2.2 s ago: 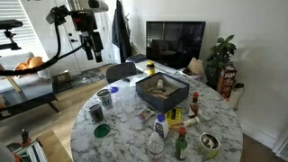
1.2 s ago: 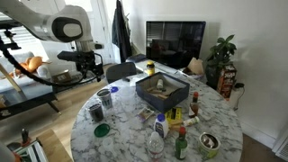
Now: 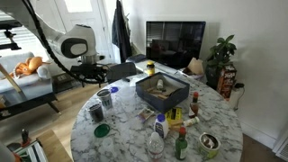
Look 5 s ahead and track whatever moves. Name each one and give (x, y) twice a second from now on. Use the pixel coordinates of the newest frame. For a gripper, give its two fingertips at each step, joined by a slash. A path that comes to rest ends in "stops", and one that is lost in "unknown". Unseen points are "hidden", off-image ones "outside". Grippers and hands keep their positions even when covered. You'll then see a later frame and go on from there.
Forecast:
clear plastic cup with dark contents: (96, 112) (96, 112) (96, 112) (96, 112) (96, 112) (94, 112) (92, 111) (92, 107) (89, 100) (87, 94) (90, 91)
gripper: (100, 87)/(85, 87) (100, 94)/(85, 95) (101, 98)/(85, 100) (103, 100)/(88, 102) (104, 100)/(90, 102) (101, 102)/(95, 103) (98, 102)/(97, 102) (97, 100)/(96, 100) (91, 99)/(90, 99) (93, 91)/(92, 91) (93, 75)/(92, 75)

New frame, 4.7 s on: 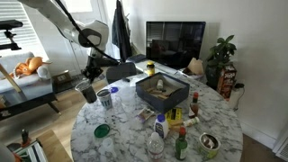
clear plastic cup with dark contents: (86, 91) (92, 91) (97, 90) (100, 90) (98, 94) (97, 97) (97, 99) (96, 101) (98, 103) stops
white printed cup: (105, 99) (105, 99) (105, 99) (105, 99) (102, 100) (100, 102) (99, 103) (98, 104) stops
gripper: (91, 84)/(91, 84) (96, 75)/(95, 75) (104, 78)/(103, 79) (105, 83)/(104, 84) (103, 87)/(102, 87) (98, 90)/(97, 91) (97, 91)/(97, 91) (98, 93)/(98, 93) (100, 94)/(99, 94) (102, 91)/(98, 93) (107, 78)/(97, 81)

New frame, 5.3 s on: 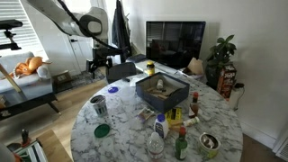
gripper: (107, 75)/(94, 79) (105, 81)/(88, 84) (106, 86)/(87, 88) (109, 110)/(90, 110) (109, 114)/(90, 114) (114, 126)/(97, 129) (118, 138)/(101, 143) (117, 147)/(102, 153) (112, 153)/(102, 158) (113, 154)/(101, 158) (108, 157)/(106, 158)

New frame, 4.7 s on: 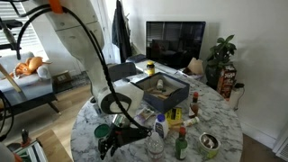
translucent plastic scoop: (109, 146) hidden hidden (109, 146) (109, 146) hidden hidden hidden hidden (87, 110) (82, 101)
clear water bottle: (155, 147) (155, 147) (155, 147) (157, 153) hidden hidden hidden hidden hidden hidden hidden
gripper: (111, 155)/(102, 159) (107, 157)/(107, 157) (111, 156)/(104, 159) (114, 156)/(100, 159) (113, 158)/(99, 159) (112, 157)/(98, 156) (104, 157)/(97, 157) (103, 152)/(102, 152) (101, 136)/(100, 136) (93, 116)/(91, 116) (87, 105)/(86, 105)

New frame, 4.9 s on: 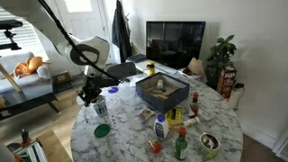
translucent plastic scoop: (81, 101) (82, 99) (89, 97) (93, 97) (94, 97) (95, 97) (95, 97) (95, 98) (95, 100) stops
gripper: (88, 106)/(87, 107) (88, 104)/(87, 104) (96, 99)/(96, 99) (101, 96)/(101, 96) (103, 94)/(102, 95) (103, 94)/(103, 94) (103, 95)/(103, 95) (102, 95)/(102, 96) (104, 96)/(104, 97) (104, 98)/(104, 99) (103, 98)/(103, 99)

